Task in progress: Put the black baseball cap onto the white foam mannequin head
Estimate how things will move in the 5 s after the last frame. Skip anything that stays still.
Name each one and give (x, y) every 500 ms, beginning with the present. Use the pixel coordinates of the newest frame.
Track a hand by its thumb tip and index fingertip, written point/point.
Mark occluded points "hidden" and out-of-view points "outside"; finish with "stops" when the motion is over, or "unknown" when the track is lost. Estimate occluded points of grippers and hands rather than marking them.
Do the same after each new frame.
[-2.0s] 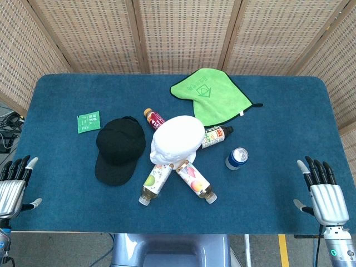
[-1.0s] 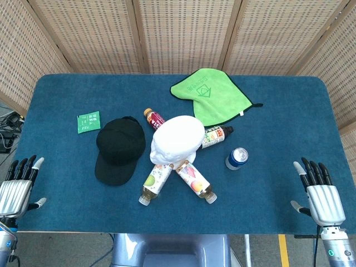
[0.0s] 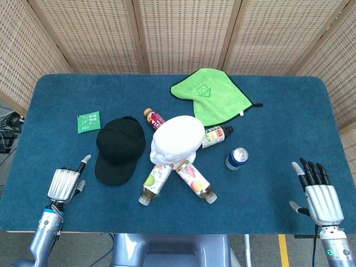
black baseball cap: (120, 150) (120, 150) (120, 149) (122, 148) (124, 146) (124, 144) (123, 137) (117, 129) (110, 120) (116, 104) (159, 90)
left robot hand: (84, 181)/(90, 156) (96, 184)/(103, 161) (103, 182)/(109, 164) (106, 178)/(111, 165) (110, 175)/(115, 163) (111, 172)/(116, 161) (109, 162)/(112, 153) (103, 152)/(105, 145) (96, 142)/(96, 134) (98, 129)/(99, 120) (135, 117)/(136, 107)
right robot hand: (290, 202)/(293, 163) (291, 201)/(295, 162) (292, 201)/(296, 161) (292, 201)/(296, 161) (290, 201)/(295, 161) (289, 201)/(293, 162) (290, 200)/(295, 161) (290, 200)/(296, 160) (290, 199)/(297, 160) (292, 198)/(299, 159) (298, 196)/(309, 156)

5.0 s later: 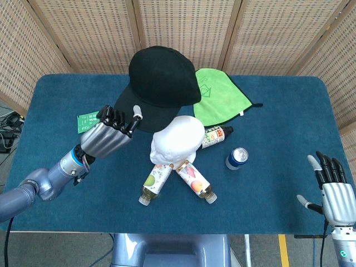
black baseball cap: (159, 90) (181, 117) (173, 130) (172, 134) (172, 138) (172, 139) (171, 139) (169, 142) stops
left robot hand: (135, 117)/(136, 107) (156, 142)/(159, 131) (150, 153)/(152, 144) (150, 156)/(151, 146) (150, 159)/(151, 149) (151, 160)/(153, 150) (149, 159)/(151, 149) (145, 156)/(147, 147) (145, 159)/(156, 152) (133, 158)/(143, 145) (118, 159)/(132, 137)

